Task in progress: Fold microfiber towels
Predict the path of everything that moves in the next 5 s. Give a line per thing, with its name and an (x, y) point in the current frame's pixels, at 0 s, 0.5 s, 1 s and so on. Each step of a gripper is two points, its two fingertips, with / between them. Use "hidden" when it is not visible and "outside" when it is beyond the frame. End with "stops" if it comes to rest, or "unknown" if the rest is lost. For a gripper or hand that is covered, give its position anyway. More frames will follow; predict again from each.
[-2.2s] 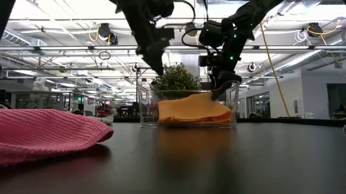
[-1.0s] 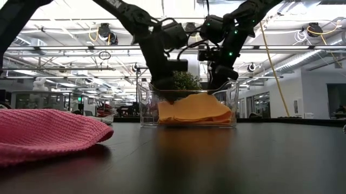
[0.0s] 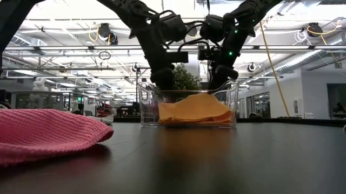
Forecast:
orange microfiber towel: (196, 110) (196, 110) (194, 110) (194, 111) (197, 111) (197, 104) (198, 96) (197, 92) stops
robot's left gripper: (175, 97)/(175, 98) (166, 100)/(166, 101) (170, 95)/(171, 101) (182, 100)/(182, 106) (183, 98)/(184, 104) (183, 100)/(184, 107) (178, 58)/(183, 62) (181, 65)/(184, 67) (184, 73)/(187, 71) (186, 75)/(190, 71) (181, 88)/(187, 85)
robot's right gripper: (210, 92)/(209, 91) (211, 92)/(210, 92) (211, 92)/(210, 92) (211, 92)/(211, 92) (212, 93)/(211, 92) (211, 74)/(211, 74) (209, 63)/(209, 63) (203, 55)/(203, 55) (203, 51)/(203, 51) (203, 52)/(203, 52) (203, 47)/(203, 47)

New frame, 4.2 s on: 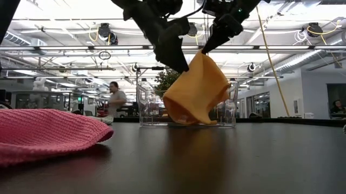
orange microfiber towel: (197, 92) (198, 91) (198, 90) (197, 87) (187, 80) (184, 80) (183, 87) (183, 90) (183, 96) (184, 92) (185, 82)
robot's left gripper: (185, 73)/(188, 70) (183, 86)/(187, 82) (181, 87)/(188, 85) (183, 87)/(183, 87) (166, 66)/(166, 66) (164, 69)/(164, 69) (163, 71)/(163, 71) (163, 71)/(163, 71) (157, 89)/(157, 89) (177, 60)/(177, 60) (176, 51)/(176, 51)
robot's right gripper: (203, 52)/(203, 52) (203, 51)/(203, 51) (203, 47)/(203, 47) (203, 47)/(203, 47) (204, 49)/(204, 49) (206, 54)/(206, 54) (210, 66)/(210, 66) (212, 67)/(212, 67) (226, 87)/(226, 87) (218, 67)/(218, 67) (213, 27)/(213, 28)

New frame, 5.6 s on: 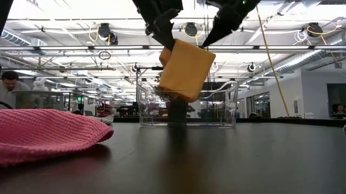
orange microfiber towel: (186, 70) (186, 70) (187, 70) (191, 76) (191, 83) (189, 68) (186, 61) (187, 80) (188, 97) (186, 106) (184, 109)
robot's left gripper: (175, 51)/(175, 51) (175, 51)/(175, 51) (173, 53)/(173, 53) (171, 56)/(171, 56) (165, 74)/(165, 74) (167, 56)/(167, 56) (164, 43)/(164, 43) (167, 62)/(167, 62) (168, 86)/(168, 86) (163, 87)/(165, 88) (165, 82)/(168, 82)
robot's right gripper: (204, 46)/(204, 45) (201, 65)/(201, 66) (206, 51)/(206, 51) (209, 58)/(209, 58) (213, 73)/(213, 73) (207, 56)/(207, 56) (206, 45)/(206, 45) (212, 71)/(212, 71) (214, 86)/(214, 86) (217, 89)/(217, 88) (209, 68)/(210, 68)

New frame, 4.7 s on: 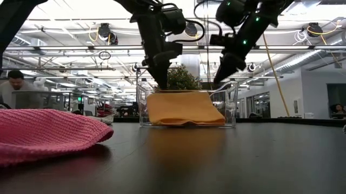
orange microfiber towel: (184, 109) (184, 109) (184, 109) (184, 109) (184, 109) (186, 110) (190, 110) (191, 111) (190, 113) stops
robot's left gripper: (163, 87)/(165, 88) (164, 66)/(168, 66) (124, 46)/(128, 47) (122, 44)/(126, 45) (125, 44)/(129, 45) (125, 44)/(129, 45) (125, 44)/(129, 45) (126, 43)/(130, 44) stops
robot's right gripper: (216, 81)/(216, 80) (207, 78)/(207, 78) (196, 67)/(196, 67) (204, 91)/(204, 91) (197, 107)/(197, 107) (206, 119)/(206, 119) (198, 98)/(198, 98) (200, 111)/(200, 111) (202, 124)/(202, 124) (196, 97)/(196, 97) (202, 113)/(202, 113)

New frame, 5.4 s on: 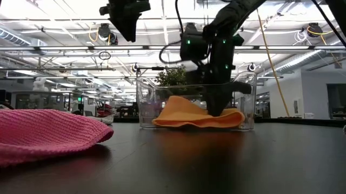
orange microfiber towel: (195, 115) (194, 115) (194, 115) (193, 115) (190, 115) stops
clear plastic bin: (196, 104) (196, 104) (196, 104) (194, 104) (191, 105) (188, 106) stops
robot's left gripper: (130, 42)/(134, 42) (128, 43)/(132, 43) (103, 80)/(105, 81) (129, 90)/(131, 90) (134, 89)/(136, 89) (136, 90)/(138, 90) (123, 88)/(126, 88) (135, 71)/(138, 69) (140, 68)/(142, 66) stops
robot's right gripper: (214, 121)/(214, 121) (219, 69)/(219, 69) (259, 88)/(259, 88) (246, 97)/(246, 97) (236, 96)/(236, 96) (234, 93)/(234, 93) (239, 60)/(239, 60) (282, 46)/(282, 46) outside outside outside

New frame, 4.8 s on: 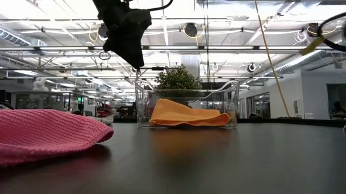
light grey waffle-weave towel: (344, 129) (344, 129) (342, 132) (335, 136) (314, 93) (296, 84) (270, 102) (259, 103) (254, 101) (255, 99) (257, 94)
robot's left gripper: (139, 68)/(143, 66) (139, 68)/(143, 65) (139, 68)/(144, 65) (139, 68)/(144, 65) (146, 64)/(151, 60) (157, 53)/(162, 47) (166, 41)/(172, 32) (179, 90)/(186, 81) (189, 85)/(195, 77) (201, 77)/(206, 72) (215, 62)/(219, 54)
robot's right gripper: outside outside outside outside (293, 11)/(293, 11) (252, 2)/(252, 2) (242, 12)/(242, 12) outside outside outside outside

